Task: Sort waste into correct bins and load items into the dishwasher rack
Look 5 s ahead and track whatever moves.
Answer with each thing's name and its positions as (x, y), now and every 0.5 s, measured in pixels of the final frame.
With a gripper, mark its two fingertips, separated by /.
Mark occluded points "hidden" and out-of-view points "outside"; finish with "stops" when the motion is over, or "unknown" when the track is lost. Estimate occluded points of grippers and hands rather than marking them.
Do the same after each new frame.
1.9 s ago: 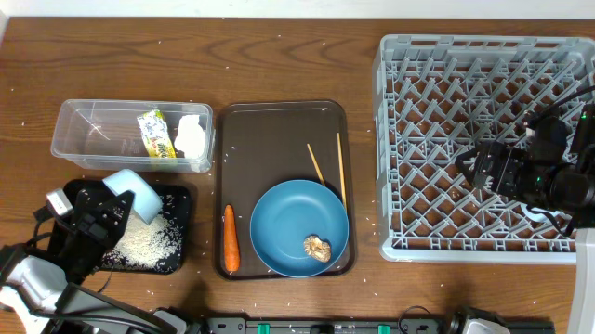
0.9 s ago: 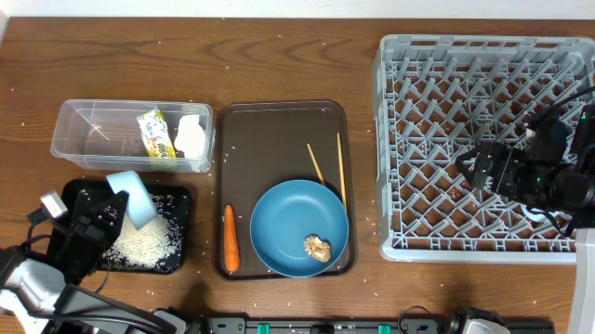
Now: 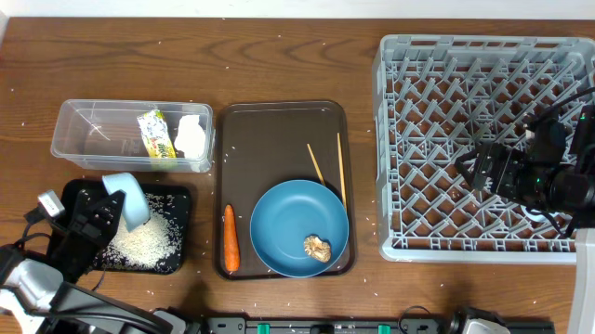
small light blue bowl: (127, 200) (128, 198) (126, 200) (127, 202) (116, 204) (110, 204) (112, 204) (117, 203) (118, 202) (118, 196) (123, 190)
left gripper: (123, 192)/(121, 198) (122, 191)/(120, 197) (120, 195)/(118, 200) (119, 196)/(117, 201) (108, 198)/(107, 203) (101, 198)/(101, 204) (102, 197)/(102, 202) (107, 195)/(106, 201) (108, 194)/(107, 199) (107, 188)/(107, 194) (113, 182)/(113, 187)

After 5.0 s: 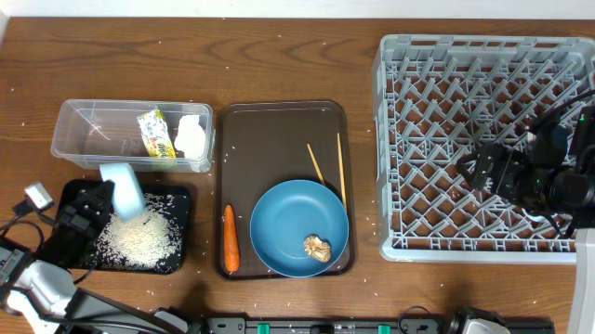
small light blue bowl: (123, 190) (129, 188) (133, 175) (189, 109) (255, 108) (262, 126) (277, 148) (270, 142) (274, 145) (274, 146) (259, 148)
left gripper: (113, 182)/(113, 187) (119, 179)/(119, 184) (125, 169)/(124, 174) (185, 112)/(182, 118) (247, 95)/(245, 101) (263, 115)/(258, 121) (269, 141)/(263, 148) (267, 150)/(263, 157) (282, 153)/(278, 164) (290, 162)/(285, 175) (275, 159)/(271, 169)

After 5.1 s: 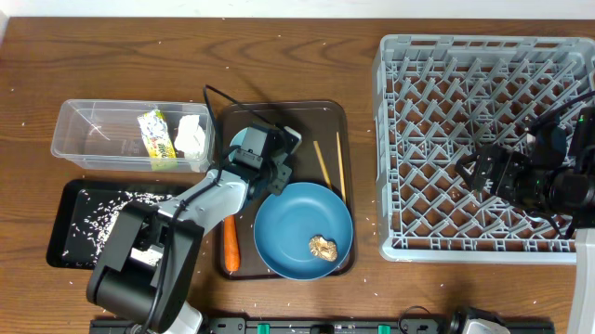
small light blue bowl: (256, 148) (245, 146) (189, 155) (150, 185) (111, 215) (113, 217) (151, 157) (273, 130) (367, 101) (422, 107) (442, 119)
left gripper: (271, 158)/(267, 167) (262, 153)/(258, 164) (206, 139)/(202, 162) (153, 169)/(149, 184) (99, 199)/(96, 206) (103, 202)/(99, 209) (156, 152)/(151, 159) (284, 126)/(280, 132) (379, 96)/(375, 102) (437, 101)/(433, 107) (458, 114)/(454, 119)
right gripper: (456, 166)/(469, 184) (456, 166)/(469, 184) (456, 166)/(469, 184) (456, 167)/(468, 185) (456, 168)/(468, 186) (456, 168)/(468, 186) (456, 168)/(468, 186) (457, 165)/(468, 183) (469, 161)/(478, 178) (482, 163)/(490, 179) (484, 166)/(493, 182)

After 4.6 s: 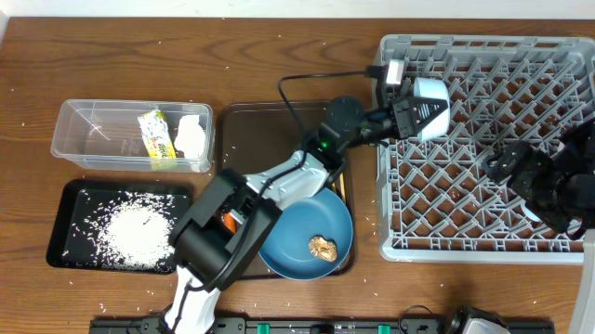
small light blue bowl: (431, 109) (444, 121) (457, 133) (460, 139) (456, 138) stops
left gripper: (447, 104)/(443, 109) (460, 116)/(457, 122) (474, 129)/(470, 134) (478, 134)/(474, 139) (460, 122)/(456, 128) (436, 105)/(432, 112) (412, 88)/(408, 96) (320, 111)/(313, 130) (253, 172)/(253, 208) (277, 171)/(266, 215) (301, 170)/(280, 221)
right gripper: (484, 164)/(493, 180) (484, 167)/(493, 182) (484, 170)/(494, 185) (484, 171)/(494, 186) (485, 171)/(494, 186) (486, 172)/(494, 188) (486, 173)/(495, 189) (470, 171)/(482, 187) (399, 168)/(415, 188) (405, 168)/(418, 188) (412, 167)/(421, 187)

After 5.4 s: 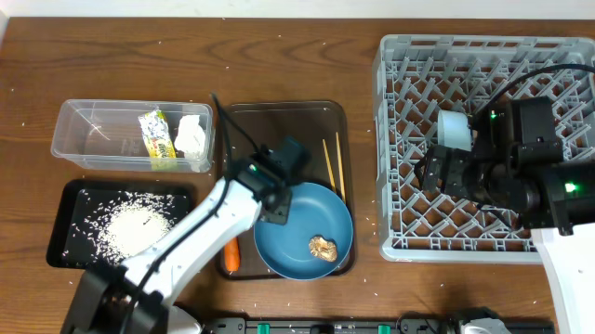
blue plate: (303, 231) (303, 231) (306, 231) (272, 221) (155, 210) (101, 205) (103, 201) (102, 201) (101, 199) (103, 198) (171, 182)
brown food scrap: (323, 248) (323, 248) (324, 249) (296, 229) (181, 206) hidden hidden hidden (165, 222) (171, 226) (175, 228)
left gripper: (302, 158)/(278, 221) (292, 173)/(273, 221) (284, 197)/(276, 226) (253, 192)/(244, 221) (138, 181)/(130, 208) (78, 186)/(73, 211) (71, 188)/(67, 210) (69, 188)/(65, 210) (61, 194)/(65, 204) (61, 197)/(68, 203) (126, 183)/(129, 195)
right gripper: (415, 166)/(421, 186) (414, 166)/(420, 184) (414, 166)/(420, 184) (414, 166)/(420, 184) (413, 162)/(420, 181) (412, 157)/(419, 175) (412, 155)/(419, 173) (412, 154)/(419, 173) (412, 156)/(419, 175) (412, 157)/(419, 175) (394, 153)/(400, 167)

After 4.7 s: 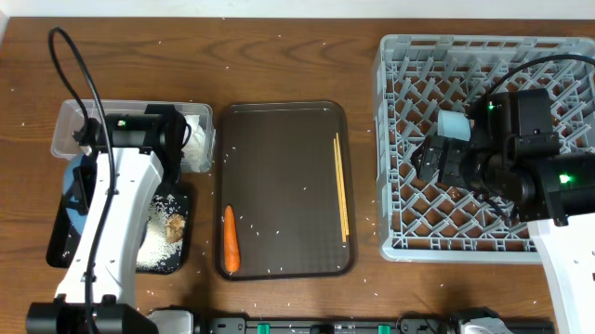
blue plate: (105, 198) (215, 172) (295, 162) (316, 171) (368, 148) (517, 85) hidden (569, 71) (565, 71) (561, 73) (558, 73)
left gripper: (63, 199)/(70, 204) (167, 173)/(168, 190) (242, 161)/(239, 185) (271, 161)/(264, 195) (290, 160)/(276, 207) (287, 166)/(274, 213) (283, 171)/(270, 219) (283, 172)/(273, 218) (274, 180)/(262, 229) (261, 191)/(248, 242) (249, 197)/(237, 250)
right gripper: (412, 157)/(419, 175) (382, 150)/(388, 161) (351, 155)/(357, 161) (337, 163)/(343, 168) (401, 146)/(406, 154) (516, 93)/(521, 100) (551, 68)/(556, 75) (568, 55)/(573, 63) (578, 50)/(580, 58) (586, 46)/(583, 56) (579, 43)/(574, 54)

